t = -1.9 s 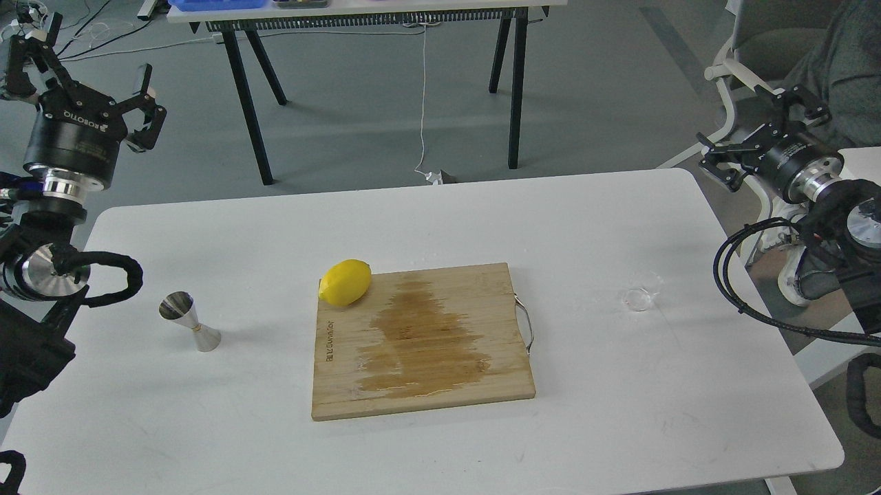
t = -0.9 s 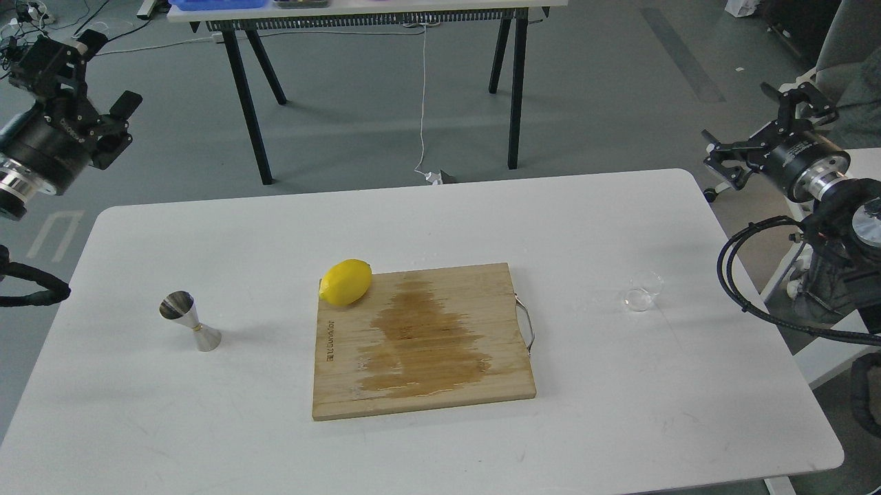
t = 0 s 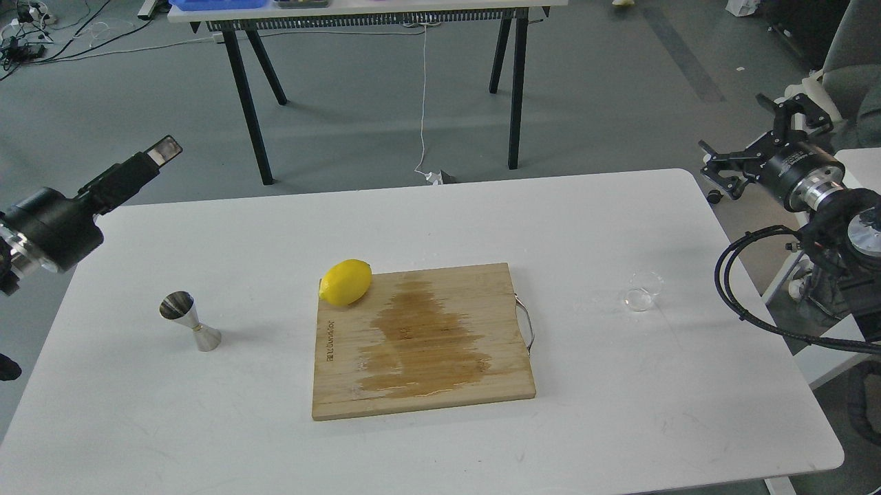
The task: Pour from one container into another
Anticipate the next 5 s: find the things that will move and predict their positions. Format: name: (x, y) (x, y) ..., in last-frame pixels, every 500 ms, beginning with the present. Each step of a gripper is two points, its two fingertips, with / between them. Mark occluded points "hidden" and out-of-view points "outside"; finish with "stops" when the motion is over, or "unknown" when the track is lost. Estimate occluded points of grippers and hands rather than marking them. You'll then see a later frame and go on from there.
steel jigger: (190, 320) (190, 320) (190, 320) (190, 320) (190, 320) (190, 320) (192, 318) (215, 280) (330, 116) (459, 262) (446, 293)
robot's left gripper: (173, 139)/(144, 155) (124, 240)/(69, 231) (166, 354)/(114, 348) (201, 347)/(152, 345) (222, 322)/(174, 321) (234, 307)/(190, 307) (209, 303)/(205, 303) (212, 272)/(211, 272) (352, 92)/(350, 92) (483, 260)/(481, 258) (464, 290)/(461, 287)
robot's right gripper: (758, 89)/(703, 131) (764, 102)/(710, 142) (763, 103)/(708, 144) (770, 104)/(714, 144) (772, 107)/(716, 146) (779, 111)/(722, 150) (782, 113)/(726, 153) (786, 117)/(729, 155) (790, 109)/(732, 147) (794, 111)/(736, 150) (798, 109)/(739, 149)

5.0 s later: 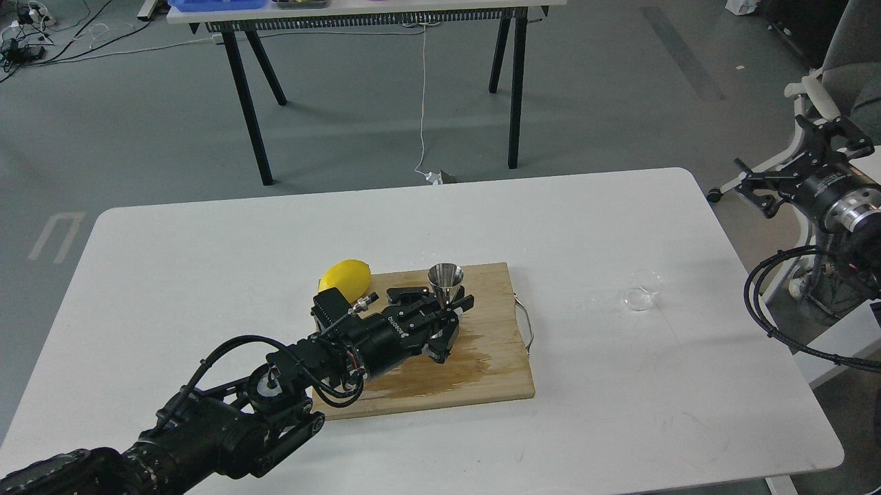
steel jigger: (446, 294) (436, 305) (430, 317) (430, 327) stops
robot's left gripper: (464, 290)/(460, 287) (453, 297)/(441, 286) (457, 305)/(435, 285) (460, 321)/(424, 287) (458, 332)/(422, 299) (442, 336)/(406, 304) (429, 349)/(393, 318) (299, 253)/(260, 242) (143, 109)/(144, 155) (158, 95)/(171, 145) (174, 112)/(186, 160)
robot's right gripper: (797, 110)/(739, 149) (798, 110)/(740, 149) (799, 111)/(740, 150) (798, 112)/(740, 151) (797, 113)/(739, 152) (797, 115)/(739, 154) (797, 116)/(740, 154) (798, 115)/(740, 153) (757, 122)/(703, 160) (732, 66)/(672, 97) (740, 211)/(690, 231)

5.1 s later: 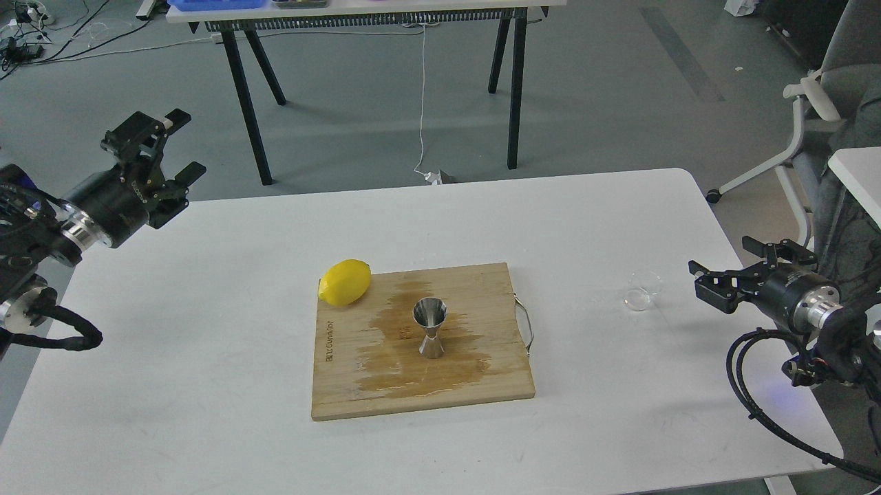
small clear glass cup: (641, 292) (641, 292) (641, 292) (641, 291) (641, 290) (642, 289) (623, 268) (571, 214) (511, 213) (476, 191) (446, 235)
robot's left gripper: (183, 117)/(195, 165) (186, 125)/(197, 173) (186, 130)/(196, 178) (186, 137)/(196, 184) (186, 141)/(196, 188) (183, 148)/(194, 194) (183, 150)/(194, 196) (188, 151)/(198, 198) (193, 151)/(203, 197) (204, 153)/(215, 199) (212, 154)/(222, 200)
robot's right gripper: (740, 227)/(690, 248) (711, 270)/(666, 292) (675, 277)/(633, 299) (662, 270)/(621, 291) (653, 272)/(624, 286) (646, 275)/(628, 284) (642, 263)/(626, 272) (575, 194)/(563, 210) (506, 190)/(501, 209) (477, 167)/(480, 186) (441, 220)/(452, 236)

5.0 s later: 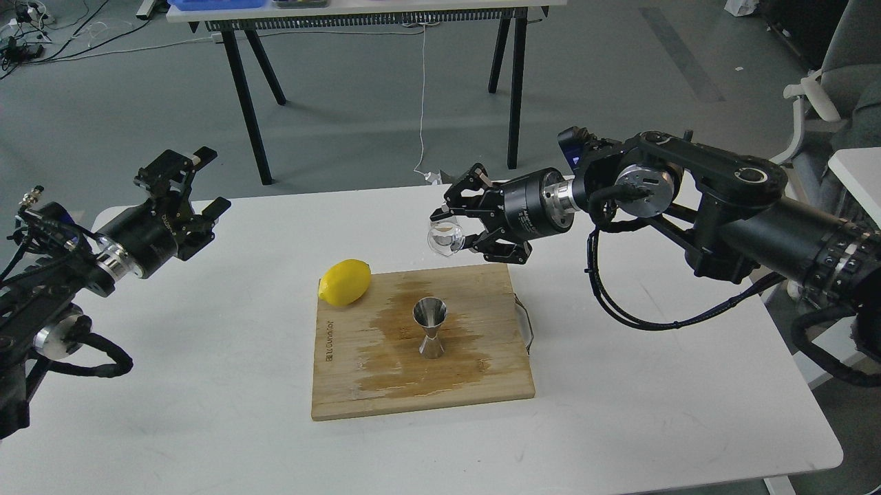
small clear glass cup: (446, 235) (445, 242) (432, 264) (419, 264) (416, 270) (426, 273) (436, 276) (435, 268) (434, 269) (427, 267) (421, 265)
robot's right gripper: (441, 219)/(451, 234) (438, 226)/(451, 238) (425, 249)/(438, 257) (411, 248)/(426, 254) (410, 255)/(424, 258) (418, 261)/(432, 262) (429, 266)/(443, 265) (427, 254)/(441, 253) (428, 258)/(442, 255) (421, 258)/(435, 255) (418, 259)/(431, 255)

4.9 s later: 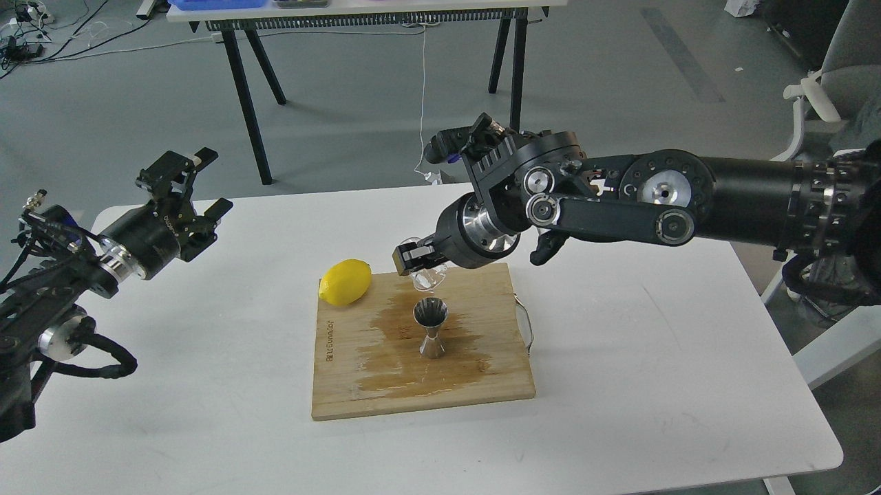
small clear glass cup: (421, 265) (419, 262) (414, 261) (412, 259) (408, 260) (409, 257) (421, 274) (452, 268) (490, 209) (589, 144) (726, 138)
robot's left gripper: (213, 155)/(224, 201) (211, 155)/(223, 201) (211, 156)/(223, 202) (211, 156)/(223, 201) (211, 156)/(223, 202) (211, 158)/(222, 204) (211, 159)/(222, 205) (213, 161)/(224, 207) (215, 162)/(225, 208) (221, 164)/(232, 209) (234, 171)/(244, 216)
robot's right gripper: (418, 259)/(432, 256) (418, 255)/(430, 250) (414, 256)/(427, 252) (412, 254)/(424, 249) (407, 256)/(419, 250) (408, 253)/(420, 247) (417, 266)/(428, 262) (445, 279)/(457, 278) (481, 194)/(490, 201) (585, 124)/(581, 139) (732, 119)/(719, 128)

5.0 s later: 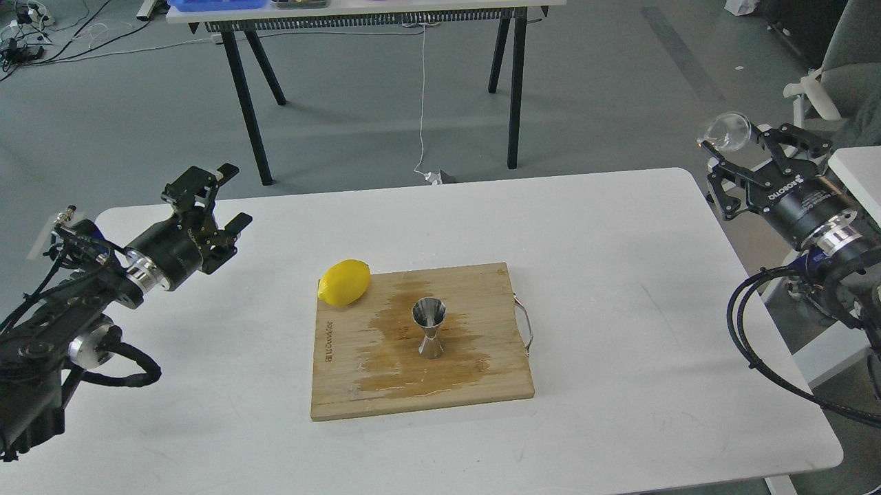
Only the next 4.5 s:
small clear glass cup: (727, 135) (714, 217) (687, 273) (669, 289) (659, 294) stops
robot's left gripper: (234, 171)/(244, 216) (242, 173)/(251, 218) (242, 176)/(251, 221) (242, 176)/(251, 221) (241, 176)/(250, 220) (241, 176)/(250, 220) (241, 176)/(250, 220) (242, 176)/(251, 221) (242, 176)/(251, 221) (236, 152)/(247, 198)
robot's right gripper: (730, 118)/(717, 126) (717, 204)/(706, 208) (682, 261)/(671, 264) (672, 277)/(661, 280) (661, 282)/(649, 286) (666, 277)/(643, 285) (673, 276)/(638, 288) (677, 260)/(633, 275) (683, 211)/(636, 230) (718, 50)/(665, 102)

